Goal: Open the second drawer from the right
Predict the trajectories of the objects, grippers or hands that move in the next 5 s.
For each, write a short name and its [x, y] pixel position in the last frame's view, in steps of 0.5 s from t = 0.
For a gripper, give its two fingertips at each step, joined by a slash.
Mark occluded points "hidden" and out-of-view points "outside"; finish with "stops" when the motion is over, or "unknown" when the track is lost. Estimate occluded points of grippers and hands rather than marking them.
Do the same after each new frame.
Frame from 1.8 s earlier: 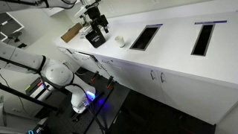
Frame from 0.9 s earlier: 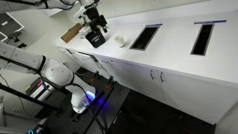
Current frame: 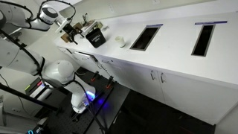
gripper: [84, 38]/[78, 44] [79, 45]/[73, 52] [77, 49]/[72, 55] [78, 49]/[73, 55] [76, 53]/[73, 60] [76, 57]/[75, 64] [74, 58]/[74, 65] [75, 58]/[75, 64] [76, 59]/[78, 65] [77, 59]/[80, 64] [77, 59]/[80, 64]

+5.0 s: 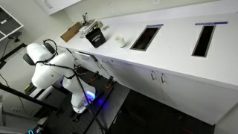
wooden drawer with white front: [86, 58] [86, 58] [86, 58] [86, 58] [86, 58] [86, 58] [86, 59] [84, 60] [82, 62] [81, 63] [81, 63]
gripper: [77, 59]/[80, 64] [79, 59]/[83, 64] [80, 58]/[84, 63] [81, 57]/[85, 61] [83, 58]/[85, 60] [84, 59]/[85, 60] [84, 59]/[84, 60] [81, 63]/[81, 64] [76, 68]/[77, 68] [73, 71]/[74, 72] [69, 70]/[71, 73]

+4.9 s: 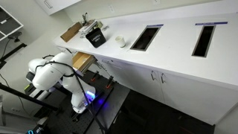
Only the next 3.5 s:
gripper: [70, 70]/[71, 72] [65, 68]/[67, 74] [64, 64]/[64, 70] [64, 64]/[64, 70] [58, 60]/[56, 66] [62, 57]/[59, 63] [64, 55]/[61, 60] [59, 50]/[56, 55]

